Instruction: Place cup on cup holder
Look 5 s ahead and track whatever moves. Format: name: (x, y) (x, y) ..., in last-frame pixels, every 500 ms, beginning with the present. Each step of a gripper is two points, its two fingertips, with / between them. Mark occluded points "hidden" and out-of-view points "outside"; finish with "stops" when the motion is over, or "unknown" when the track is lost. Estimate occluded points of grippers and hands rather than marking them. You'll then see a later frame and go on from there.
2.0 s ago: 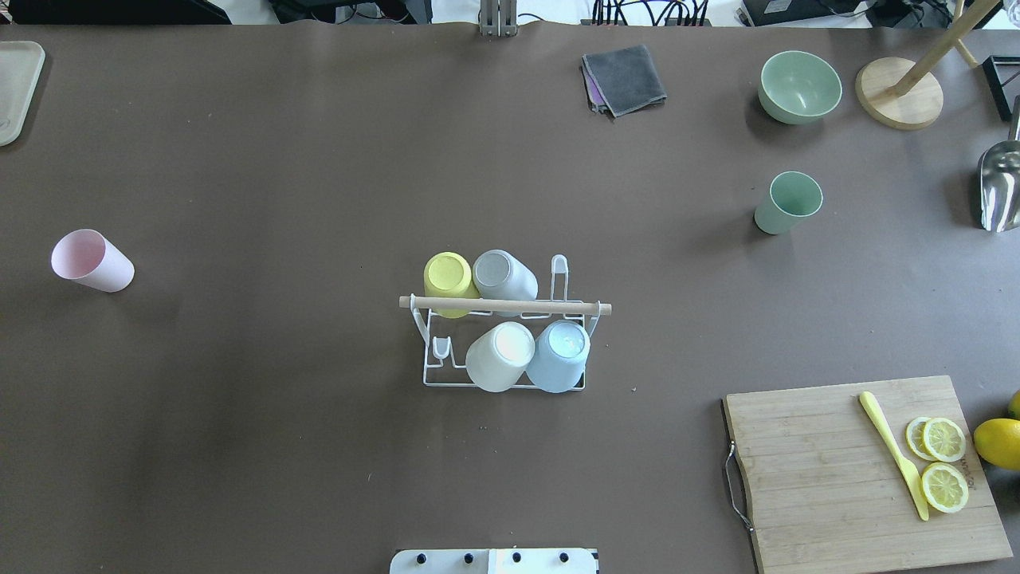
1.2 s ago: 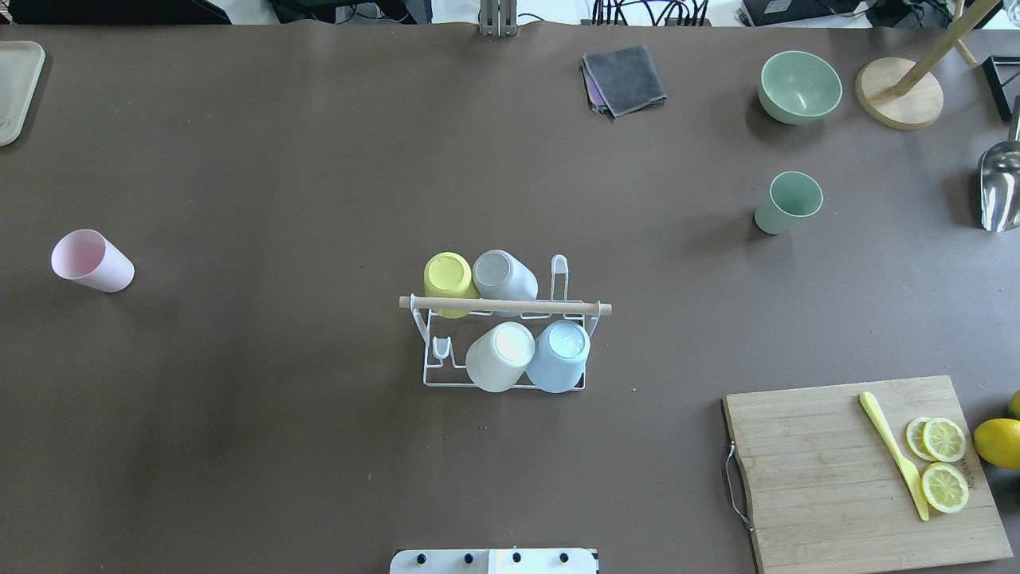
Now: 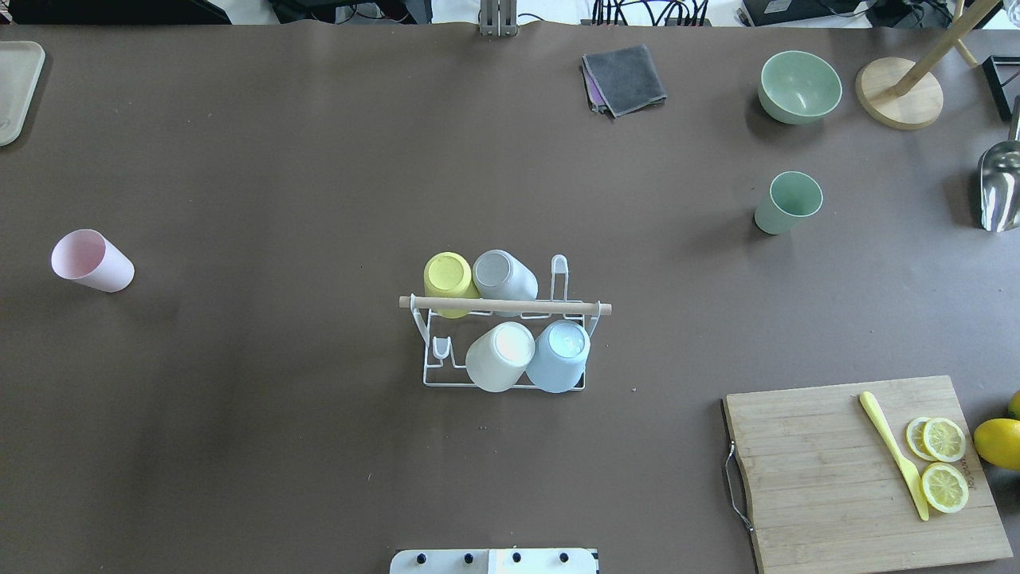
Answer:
robot's left gripper: outside outside outside outside outside outside outside (3, 148)/(69, 157) (32, 156)/(98, 170) (20, 163)/(88, 183) (21, 193)/(90, 211)
robot's right gripper: outside outside outside outside outside (965, 261)/(1018, 224) (903, 257)/(948, 208) (842, 243)/(881, 196) (792, 226)/(822, 178) (777, 217)/(794, 166) (756, 210)/(761, 158)

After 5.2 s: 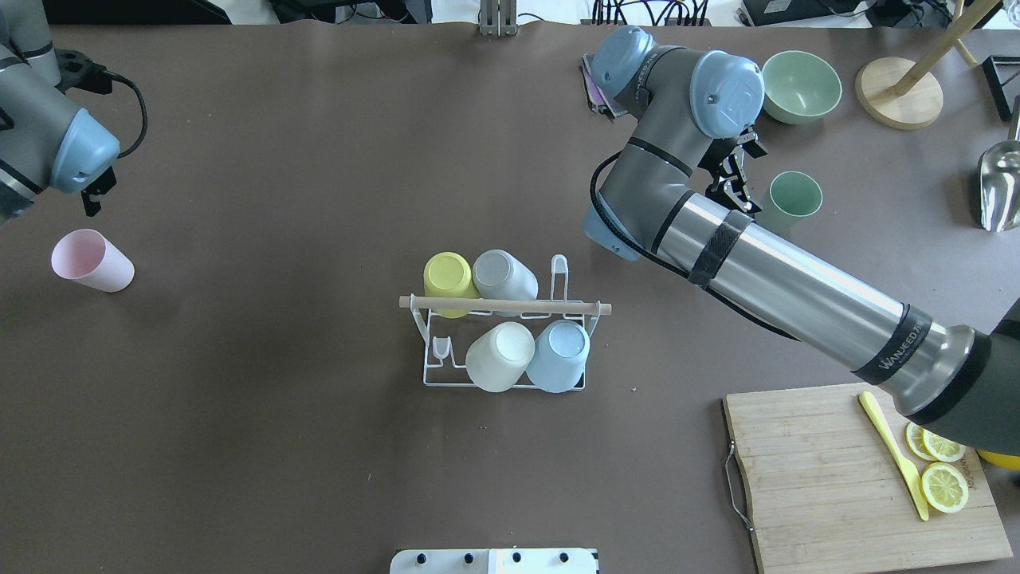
green cup: (789, 203) (789, 203) (789, 203) (789, 203) (790, 204) (791, 205) (793, 208) (795, 210) (810, 214) (816, 214) (821, 218)
robot's left gripper: (32, 201)/(99, 218) (54, 213)/(111, 228) (60, 201)/(113, 217) (85, 195)/(138, 210) (116, 226)/(168, 239) (110, 231)/(159, 246) (96, 229)/(145, 248) (90, 236)/(138, 256) (96, 249)/(143, 269) (90, 260)/(135, 281) (84, 266)/(128, 287)
robot's right gripper: (757, 208)/(758, 157) (762, 211)/(758, 162) (774, 223)/(770, 174) (779, 228)/(775, 179) (784, 235)/(780, 186) (783, 243)/(778, 194) (786, 246)/(781, 197) (795, 249)/(789, 201) (810, 254)/(804, 205) (818, 255)/(811, 206) (823, 254)/(817, 206)

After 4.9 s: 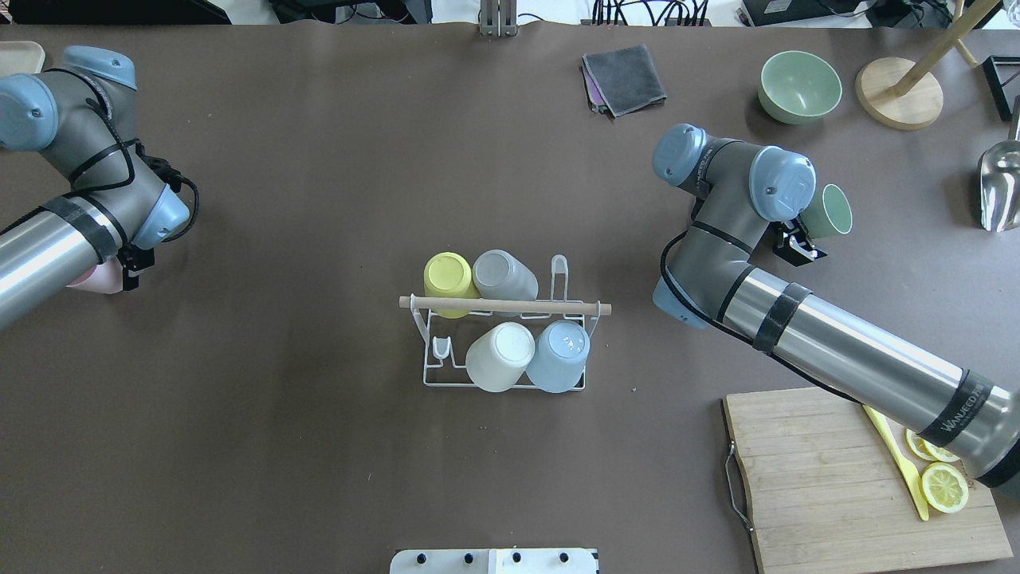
pink cup: (91, 265) (86, 263) (78, 259) (56, 214) hidden (92, 108) (126, 100) (186, 85) (213, 103) (250, 125) (305, 202)
green cup: (819, 214) (827, 224) (833, 225) (839, 220) (871, 186) hidden hidden (885, 171) (874, 155) (859, 130) (834, 103)
robot's left gripper: (84, 266)/(128, 287) (89, 274)/(121, 289) (82, 270)/(116, 285) (56, 217)/(90, 238) (35, 155)/(69, 187) (60, 113)/(92, 149) (116, 68)/(150, 105) (196, 45)/(230, 79) (226, 72)/(251, 113) (268, 76)/(295, 120) (318, 156)/(351, 198)
robot's right gripper: (822, 254)/(815, 206) (830, 253)/(825, 216) (829, 249)/(824, 213) (833, 243)/(828, 207) (861, 210)/(858, 172) (893, 186)/(899, 148) (879, 196)/(888, 159) (862, 192)/(871, 159) (856, 171)/(862, 140) (849, 150)/(846, 116) (823, 122)/(817, 76)

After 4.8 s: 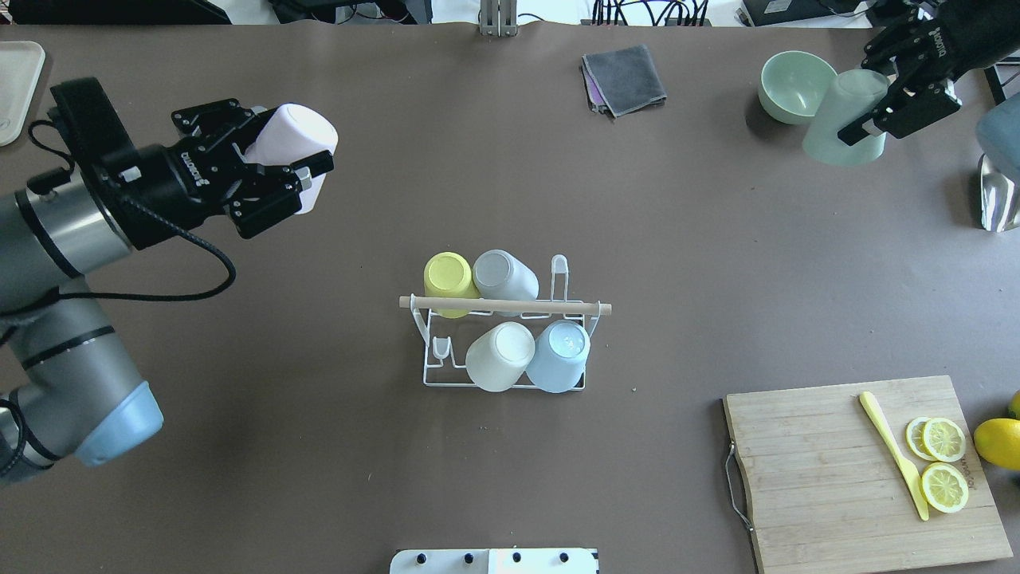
pink cup: (292, 156) (318, 249) (351, 294) (383, 323) (412, 321) (431, 322) (445, 322) (448, 325) (448, 324) (443, 324) (439, 346)
green cup: (848, 118) (820, 89) (716, 127) (620, 171) (568, 215) (542, 246) (534, 241) (556, 241) (560, 243) (561, 248) (562, 269)
robot's left gripper: (303, 113)/(333, 155) (325, 201)/(362, 245) (350, 261)/(389, 307) (389, 284)/(428, 329) (427, 281)/(467, 325) (437, 287)/(477, 328) (450, 286)/(489, 327) (450, 290)/(488, 330) (448, 289)/(486, 328) (443, 291)/(480, 328) (426, 284)/(479, 336)
robot's right gripper: (839, 138)/(833, 99) (812, 113)/(808, 63) (707, 140)/(714, 89) (594, 194)/(607, 145) (531, 254)/(546, 206) (520, 265)/(536, 219) (524, 261)/(539, 215) (544, 258)/(558, 213) (545, 264)/(558, 219) (544, 267)/(557, 220) (545, 275)/(563, 213)

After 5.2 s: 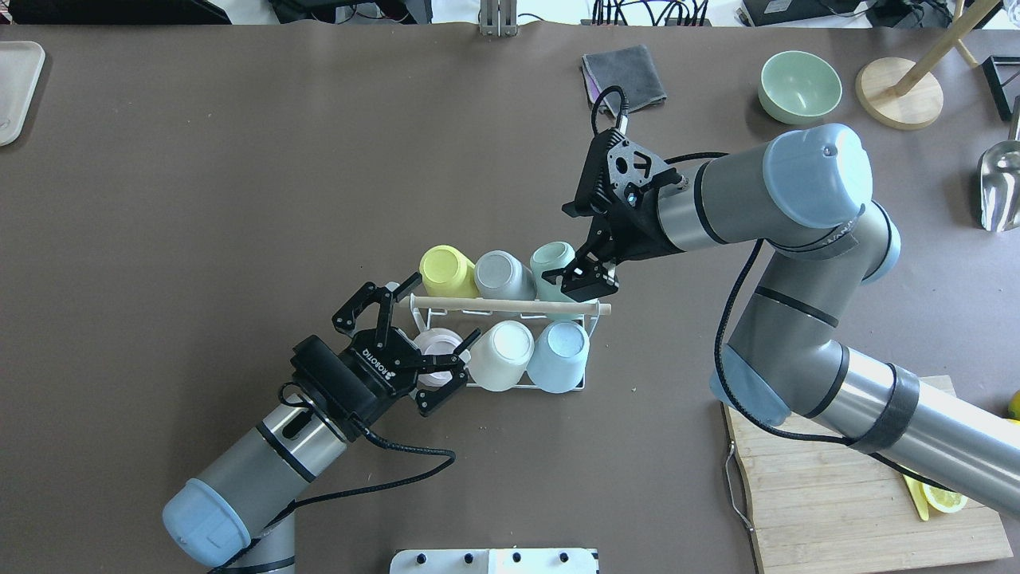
robot's left gripper: (424, 276)/(478, 329) (421, 231)/(477, 286) (425, 195)/(475, 251) (414, 179)/(460, 235) (378, 171)/(418, 223) (250, 126)/(298, 167) (73, 132)/(140, 157) outside/(1, 208) outside outside outside
robot's right gripper: (544, 275)/(563, 213) (545, 276)/(563, 214) (546, 275)/(565, 213) (599, 253)/(622, 197) (740, 217)/(774, 174) (893, 228)/(941, 193) outside outside outside stops

